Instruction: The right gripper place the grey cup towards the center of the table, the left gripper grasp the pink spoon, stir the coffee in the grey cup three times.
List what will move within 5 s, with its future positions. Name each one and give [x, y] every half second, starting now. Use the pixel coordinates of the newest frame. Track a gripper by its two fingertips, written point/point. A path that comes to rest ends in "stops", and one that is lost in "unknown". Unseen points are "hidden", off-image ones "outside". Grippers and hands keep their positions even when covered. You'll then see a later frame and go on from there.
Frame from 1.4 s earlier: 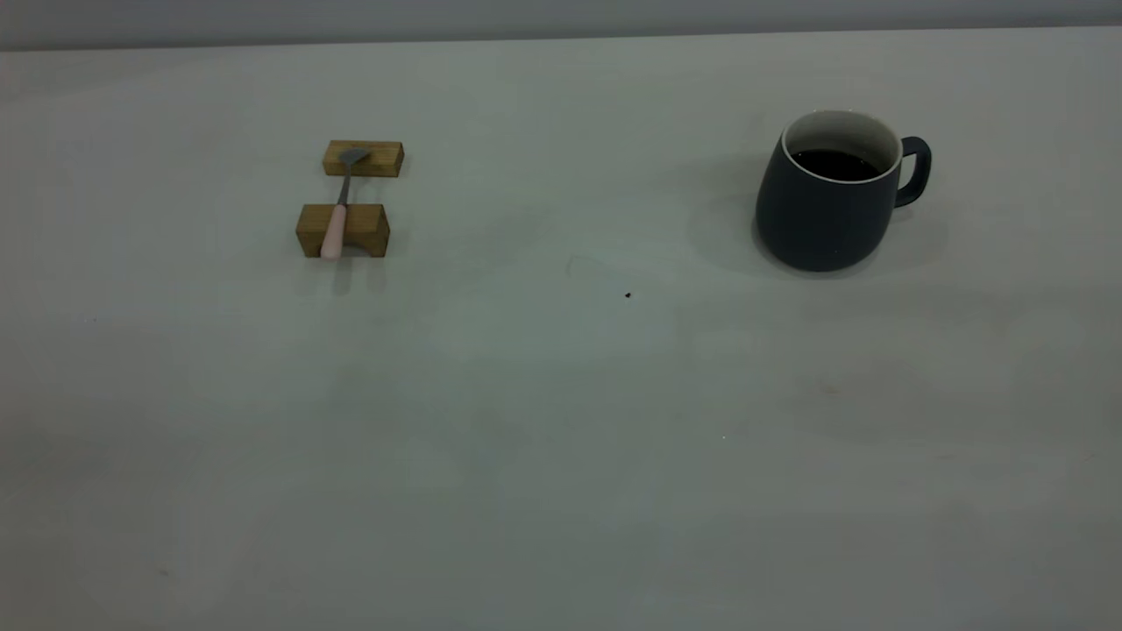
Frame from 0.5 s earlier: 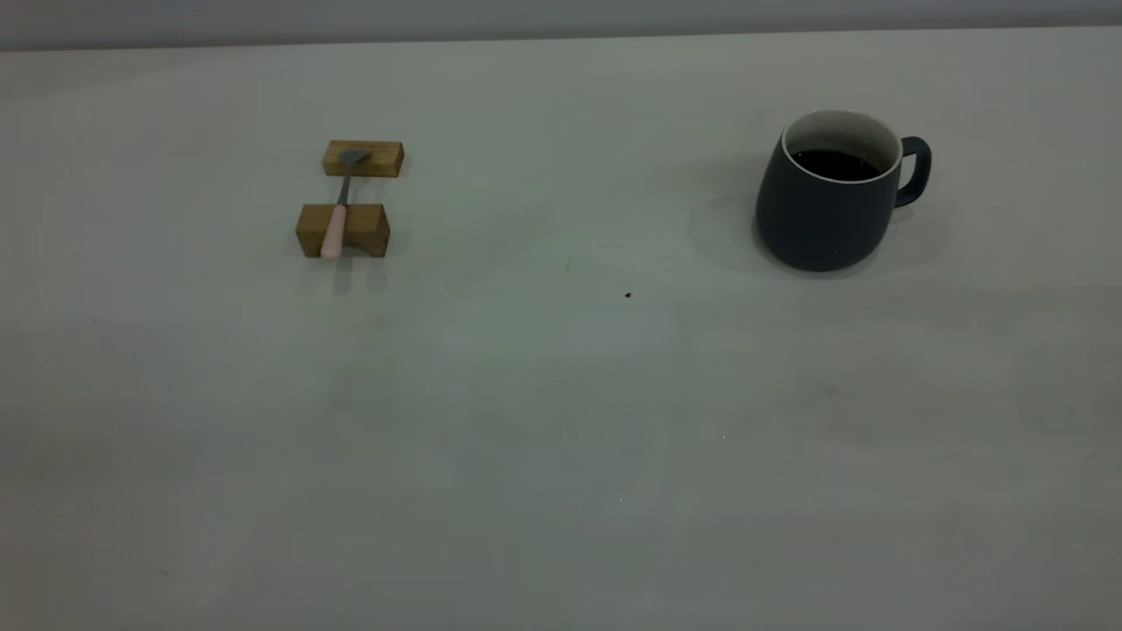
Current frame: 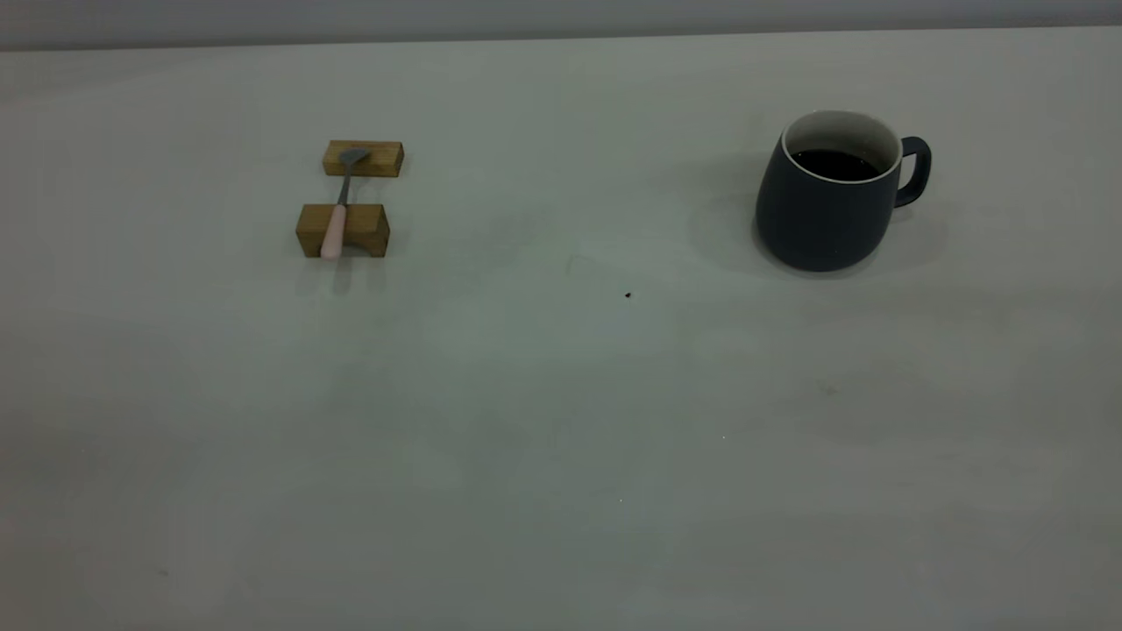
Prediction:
grey cup of coffee: [835, 191] [835, 191] [835, 191] [835, 191] [835, 191] [835, 191] [835, 191] [825, 193] [792, 199] [745, 209] [662, 222]
robot's right gripper: outside outside outside outside [1078, 172]/outside [1015, 189]/[1031, 129] [947, 185]/[940, 121] [909, 194]/[900, 133] [883, 207]/[880, 178] [819, 220]/[819, 202] [721, 237]/[724, 218]

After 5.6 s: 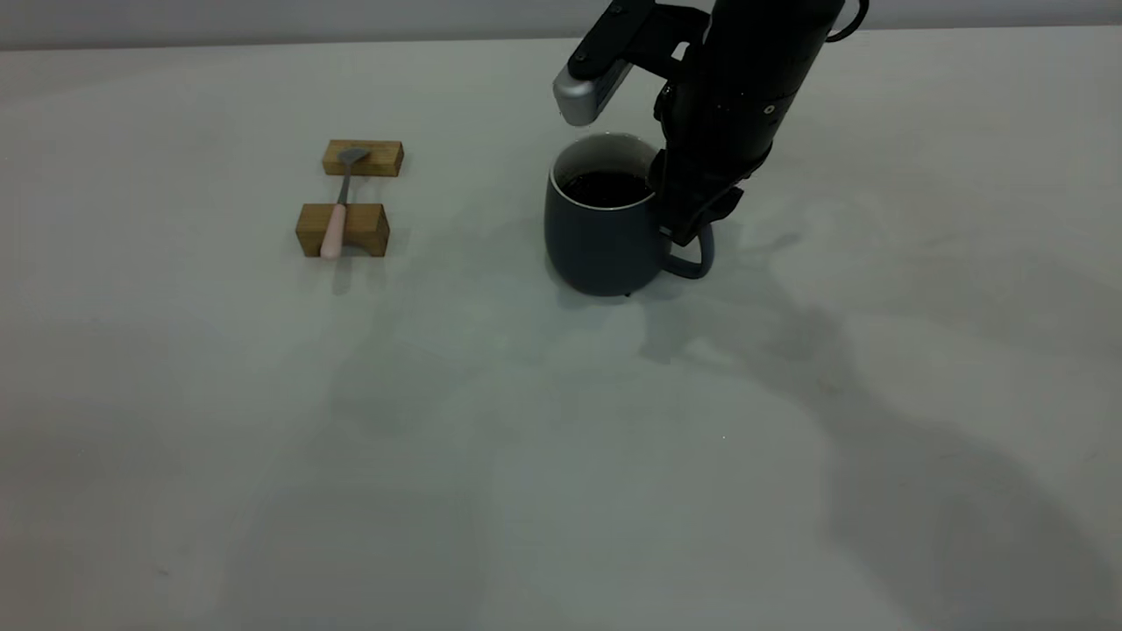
robot's left gripper: outside outside outside outside outside outside outside outside outside outside [24, 101]/[137, 97]
robot's right gripper: [671, 237]/[685, 210] [690, 188]/[732, 130] outside outside outside outside outside outside outside outside outside

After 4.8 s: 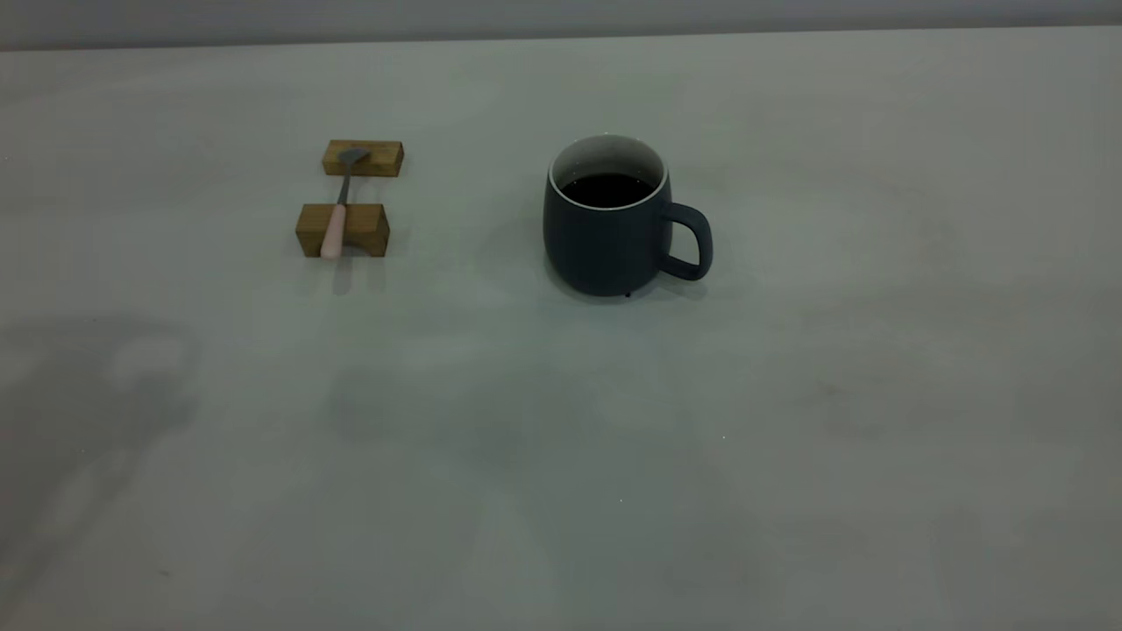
pink-handled spoon: [342, 205] [342, 205] [342, 205] hidden hidden [568, 4] [606, 77] [626, 135] [614, 161] [614, 182] [632, 168]
robot's left gripper: outside [188, 183]/[282, 186] [283, 246]/[363, 245] [334, 272]/[359, 269] [386, 121]/[407, 108] outside [690, 7]/outside [666, 99]/[669, 83] [679, 121]/[680, 106] [656, 141]/[659, 127] [681, 108]/[684, 93]

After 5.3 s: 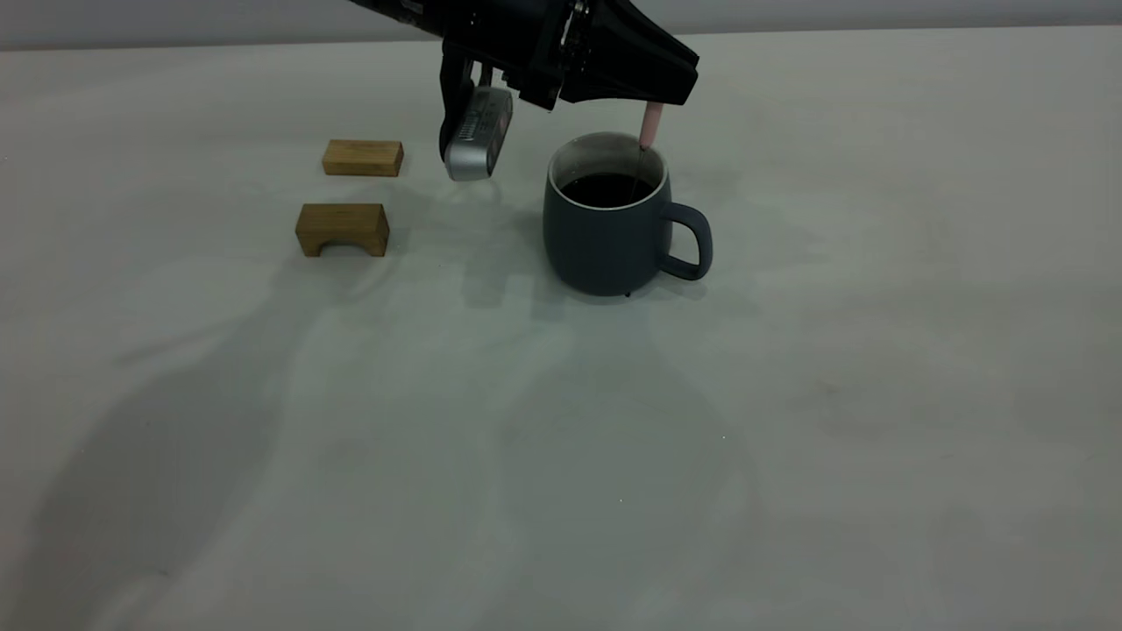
grey cup of coffee: [617, 216] [617, 216] [617, 216] [617, 216] [617, 216] [609, 215] [593, 214] stops
pink-handled spoon: [643, 160] [610, 139] [642, 174] [650, 175] [657, 177] [599, 196] stops
robot's left gripper: [691, 108]/[692, 97] [663, 98]/[667, 83] [688, 129]/[691, 119] [652, 135]/[658, 121] [707, 161]/[716, 146] [654, 209]/[665, 193] [587, 150]/[619, 114] outside outside outside outside

